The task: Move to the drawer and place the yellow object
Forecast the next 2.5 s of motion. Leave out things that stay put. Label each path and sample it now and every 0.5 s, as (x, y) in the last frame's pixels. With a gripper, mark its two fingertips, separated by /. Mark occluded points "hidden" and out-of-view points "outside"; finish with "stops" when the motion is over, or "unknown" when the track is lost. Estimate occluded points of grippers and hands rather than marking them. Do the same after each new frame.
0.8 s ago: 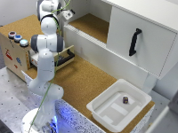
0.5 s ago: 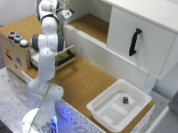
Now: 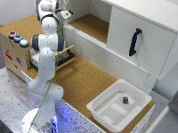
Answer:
gripper: (54, 25)/(51, 27) (54, 25)/(52, 26) (57, 29)/(54, 30) (58, 34)/(55, 35) (56, 40)/(53, 41) (56, 43)/(53, 44)

